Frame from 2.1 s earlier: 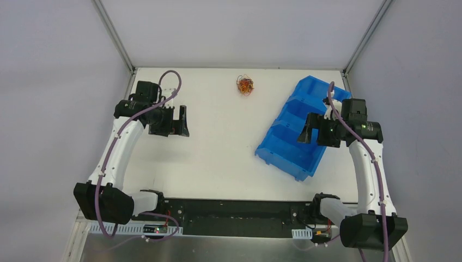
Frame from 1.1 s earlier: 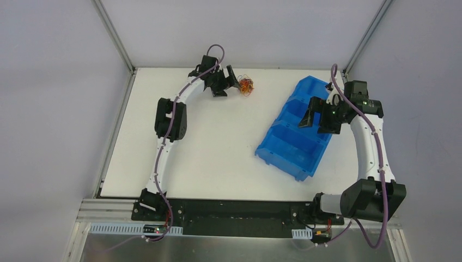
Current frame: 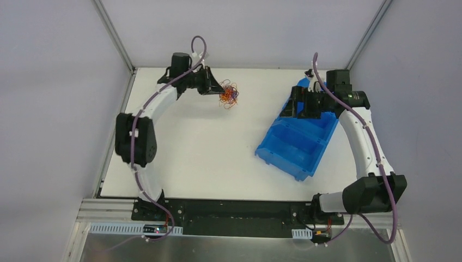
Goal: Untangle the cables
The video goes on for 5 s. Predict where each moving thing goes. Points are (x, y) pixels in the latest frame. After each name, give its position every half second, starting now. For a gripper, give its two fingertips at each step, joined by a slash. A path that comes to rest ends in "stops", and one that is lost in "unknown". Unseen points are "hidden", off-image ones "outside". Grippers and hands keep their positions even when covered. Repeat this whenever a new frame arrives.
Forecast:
orange cable: (228, 94) (224, 110) (215, 120) (210, 122) (210, 125) (206, 122) (205, 112) (176, 87) (136, 68) (130, 65) (179, 90)
orange cable: (229, 96) (226, 113) (217, 123) (211, 126) (212, 129) (208, 126) (209, 116) (213, 114) (216, 126) (218, 128) (212, 125)
dark brown cable: (230, 93) (227, 111) (219, 120) (214, 122) (215, 127) (212, 126) (216, 115) (229, 115) (241, 122) (239, 119) (228, 111)
yellow cable: (229, 95) (225, 112) (217, 122) (212, 124) (213, 130) (211, 130) (216, 120) (235, 117) (247, 124) (246, 120) (236, 111)
yellow cable: (228, 95) (224, 112) (216, 122) (211, 124) (212, 129) (210, 129) (214, 118) (232, 117) (246, 126) (245, 121) (234, 111)
purple cable: (231, 94) (229, 113) (222, 122) (217, 124) (218, 130) (215, 129) (218, 118) (237, 116) (249, 125) (245, 122) (232, 115)
dark brown cable: (230, 95) (227, 113) (219, 122) (214, 124) (215, 129) (212, 129) (215, 118) (231, 119) (245, 128) (244, 123) (233, 114)
robot's left gripper: (226, 91)/(226, 91) (223, 109)/(223, 109) (214, 114)/(214, 115) (206, 116)/(206, 117) (212, 115)/(212, 115) (209, 112)/(209, 113) (200, 103)/(200, 103) (141, 58)/(142, 58) (104, 20)/(105, 20) (94, 10)/(96, 9) (163, 52)/(164, 52)
robot's right gripper: (281, 115)/(297, 116) (234, 115)/(245, 109) (235, 109)/(235, 109) (235, 116)/(247, 112) (214, 121)/(219, 118) (213, 129)/(220, 124) (224, 116)/(224, 116) (259, 117)/(259, 117) (260, 121)/(260, 121) (253, 110)/(253, 110) (230, 100)/(240, 97)

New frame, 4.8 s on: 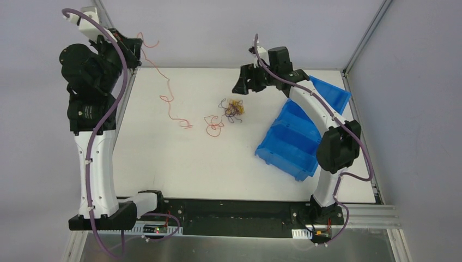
orange cable: (166, 88) (198, 92) (203, 95) (234, 93) (264, 91) (299, 84) (322, 79) (324, 85) (322, 90) stops
robot's left gripper: (138, 38)/(140, 38) (183, 61)/(184, 60) (191, 58)/(191, 58) (185, 77)/(186, 77) (207, 102)/(220, 97) (189, 82)/(203, 78) (192, 86)/(205, 83) (192, 91)/(205, 88) (191, 92)/(205, 90) (199, 106)/(210, 105) (214, 106)/(220, 105)
robot's right gripper: (233, 92)/(245, 88) (219, 108)/(227, 98) (201, 109)/(210, 99) (220, 97)/(220, 97) (261, 67)/(261, 67) (310, 57)/(310, 57) (332, 52)/(332, 52) (332, 66)/(332, 66) (326, 81)/(334, 79) (287, 86)/(296, 86) (247, 107)/(254, 107)

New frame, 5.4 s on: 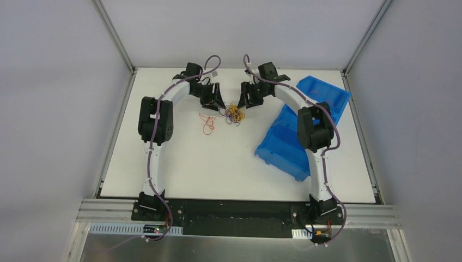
dark brown cable: (228, 113) (226, 112) (209, 77) (192, 51) (205, 72) (229, 94) (251, 92) (279, 88) (303, 96) (305, 110) (305, 121)
yellow cable: (235, 113) (235, 113) (229, 112) (225, 112) stops
robot's left gripper: (219, 108)/(225, 107) (221, 96)/(222, 96) (199, 50)/(199, 50) (172, 9)/(172, 9) (191, 41)/(192, 42) (230, 71)/(231, 71) (232, 65)/(234, 68) (221, 59)/(230, 66) (225, 68)/(234, 72) (221, 78)/(232, 83) (227, 101)/(234, 103)
robot's right gripper: (239, 107)/(246, 107) (244, 114)/(244, 114) (246, 118)/(246, 118) (246, 122)/(246, 122) (239, 96)/(252, 91) (225, 82)/(234, 71) (228, 86)/(228, 86) (279, 75)/(279, 75) (303, 92)/(303, 92) (305, 111)/(317, 108) (279, 103)/(289, 102)

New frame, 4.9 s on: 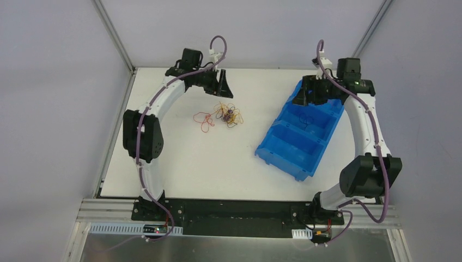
orange cable: (204, 121) (204, 121) (205, 121) (207, 121) (214, 121) (218, 115) (207, 115) (197, 103) (178, 92) (160, 93) (168, 71)
yellow cable: (233, 117) (233, 117) (233, 117) (233, 117) (237, 118) (236, 114) (232, 116) (235, 119) (238, 117) (241, 116) (246, 101)
yellow cable: (225, 113) (225, 113) (225, 113) (227, 113) (229, 100) (220, 74) (204, 58) (184, 52) (158, 50) (140, 52) (138, 51)
purple cable: (228, 115) (228, 115) (228, 115) (229, 116) (231, 113) (225, 97) (211, 87) (197, 79) (175, 72) (155, 72) (152, 63)
dark brown cable: (230, 117) (230, 117) (230, 117) (230, 118) (232, 116) (226, 103) (213, 98) (204, 95) (189, 90) (173, 89) (174, 79)
robot's left gripper: (226, 93)/(233, 95) (219, 103)/(225, 103) (217, 104)/(222, 104) (226, 106)/(227, 106) (226, 85)/(227, 85) (205, 27)/(205, 27) outside outside outside outside outside
robot's right gripper: (292, 102)/(303, 101) (249, 99)/(256, 100) (235, 107)/(242, 108) (234, 114)/(238, 114) (238, 118)/(239, 118) (238, 119)/(239, 119) (241, 121)/(241, 121) (249, 123)/(249, 123) (258, 122)/(258, 122) (264, 123)/(264, 123) (273, 113)/(273, 113)

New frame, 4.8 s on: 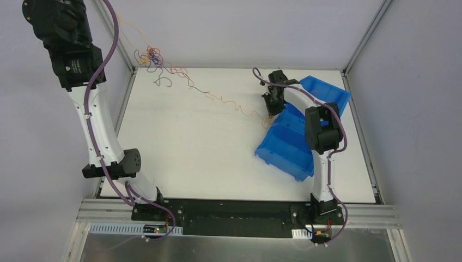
orange cable: (170, 66) (174, 86) (185, 112) (189, 127) (188, 128) (195, 127) (195, 127) (196, 128) (199, 127) stops
yellow cable: (243, 111) (253, 81) (264, 48) (287, 42) (313, 51) (280, 69) (280, 64) (281, 60) (299, 70) (315, 86) (305, 127)
yellow cable: (136, 43) (151, 73) (172, 108) (177, 129) (179, 127) (197, 117) (201, 118) (205, 119) (207, 119) stops
purple cable: (152, 57) (166, 77) (188, 101) (202, 118) (205, 124) (214, 122) (214, 122) (214, 122) (211, 124) stops
dark brown cable: (173, 77) (185, 86) (203, 98) (218, 111) (224, 117) (227, 122) (225, 123) (223, 124) (214, 127) (205, 130) (204, 130)
robot's left gripper: outside outside (162, 102)/(163, 101) (149, 135)/(150, 135) (143, 129)/(144, 129) (171, 106)/(185, 111) (231, 99)/(237, 115) (247, 116)/(247, 117) (204, 139)/(204, 140) (205, 132)/(205, 132) (206, 131)/(206, 131)
robot's right gripper: (270, 117)/(270, 117) (268, 93)/(268, 93) (274, 21)/(274, 21) outside outside (295, 25)/(295, 25) (289, 24)/(289, 24) (295, 24)/(295, 24) (358, 12)/(358, 12) (335, 51)/(335, 51) (318, 92)/(318, 92)

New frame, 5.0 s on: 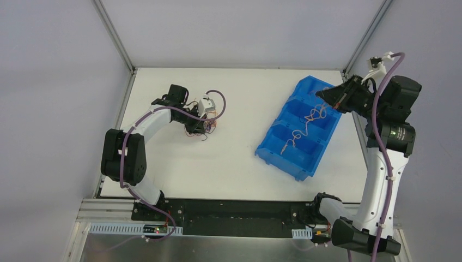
orange cable: (200, 127) (200, 127) (197, 130) (221, 137) (219, 130) (220, 133) (222, 138) stops
yellow cable: (305, 127) (297, 151) (297, 156) stops
yellow cable: (209, 119) (209, 119) (210, 121) (227, 136) (221, 130) (223, 133) (227, 138) stops
purple cable: (208, 126) (208, 126) (209, 122) (222, 116) (220, 98) (213, 69) (196, 59) (173, 46) (196, 67) (201, 70) (252, 73)
dark brown cable: (204, 130) (204, 130) (203, 132) (223, 145) (208, 133) (217, 139) (222, 143) stops
robot's left gripper: (206, 131)/(206, 131) (207, 130)/(207, 130) (229, 101)/(230, 102) (228, 80)/(229, 81) (228, 62)/(228, 62) outside outside outside outside outside (201, 82)/(214, 82)
robot's right gripper: (317, 93)/(317, 93) (298, 123)/(311, 123) (284, 117)/(298, 113) (229, 118)/(238, 110) (215, 118)/(222, 113) (216, 123)/(221, 120) (225, 139)/(230, 137) (225, 132)/(236, 128) (201, 80)/(212, 71) (203, 86)/(203, 86) (258, 60)/(258, 60)

